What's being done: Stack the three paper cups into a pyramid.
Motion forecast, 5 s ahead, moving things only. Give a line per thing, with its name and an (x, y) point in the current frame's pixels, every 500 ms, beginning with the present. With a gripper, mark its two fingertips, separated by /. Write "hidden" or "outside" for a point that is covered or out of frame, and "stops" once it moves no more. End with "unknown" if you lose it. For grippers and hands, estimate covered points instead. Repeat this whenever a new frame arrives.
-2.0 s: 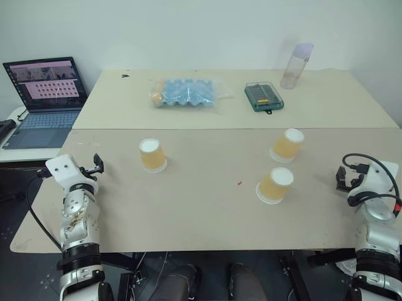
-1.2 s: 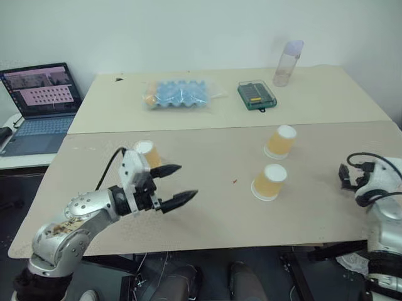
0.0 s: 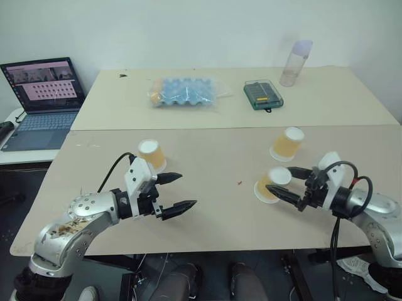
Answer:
yellow paper cup: (273, 184) (273, 183) (263, 165) (211, 163) (208, 167) (212, 166) (212, 166) (211, 166) stops
yellow paper cup: (287, 144) (287, 144) (283, 143) (280, 142) (273, 140) hidden (274, 141) (274, 141) (271, 140) (269, 140) (266, 142)
yellow paper cup: (152, 156) (152, 156) (149, 156) (146, 157) (141, 158) (142, 157) (142, 157) (142, 157) (139, 158) stops
right gripper: (265, 186)/(286, 168) (262, 181)/(284, 166) (254, 163)/(274, 150) (203, 163)/(215, 147) (200, 168)/(212, 148) (218, 150)/(230, 130) (286, 129)/(315, 126) (270, 156)/(298, 154) (268, 144)/(294, 142) (262, 129)/(287, 127) (256, 127)/(277, 124)

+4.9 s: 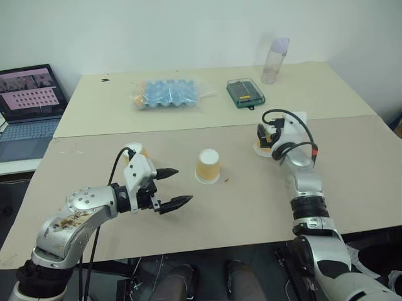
yellow paper cup: (269, 140) (257, 149) (245, 157) (235, 165) (232, 166) (230, 167) (231, 168) (235, 169) (237, 169) stops
yellow paper cup: (138, 159) (138, 158) (139, 158) (139, 158) (139, 158) (139, 158) (140, 158) (144, 157) (146, 156) (148, 154) (149, 152)
left gripper: (179, 171)/(193, 196) (180, 172)/(194, 197) (180, 172)/(195, 198) (181, 172)/(195, 198) (179, 172)/(194, 198) (177, 172)/(193, 197) (174, 168)/(191, 192) (157, 155)/(180, 171) (124, 153)/(153, 160) (121, 148)/(149, 152) (132, 142)/(158, 146)
right gripper: (259, 124)/(282, 122) (246, 136)/(263, 130) (232, 147)/(244, 138) (221, 157)/(229, 144) (217, 158)/(227, 143) (214, 159)/(225, 143) (218, 155)/(230, 135) (232, 149)/(246, 121) (253, 167)/(268, 145) (261, 174)/(277, 154) (261, 174)/(278, 153)

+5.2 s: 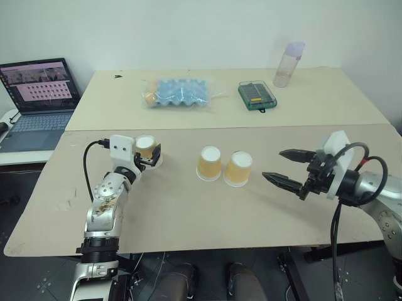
yellow paper cup: (149, 152) (173, 132) (203, 107) (228, 96) (232, 131) (227, 135) (225, 140) (224, 141) stops
left gripper: (134, 140)/(160, 144) (163, 114)/(185, 119) (197, 81)/(214, 88) (228, 65)/(239, 74) (241, 106)/(247, 120) (239, 112)/(243, 126) (234, 110)/(238, 124) (221, 74)/(231, 87) (207, 39)/(223, 50) (127, 85)/(153, 86) (75, 138)/(104, 135)
right gripper: (261, 174)/(279, 153) (263, 171)/(282, 151) (265, 168)/(286, 149) (268, 165)/(291, 148) (271, 166)/(295, 150) (270, 163)/(295, 146) (269, 162)/(294, 145) (270, 161)/(295, 145) (271, 160)/(295, 144) (291, 154)/(318, 146) (305, 150)/(334, 149)

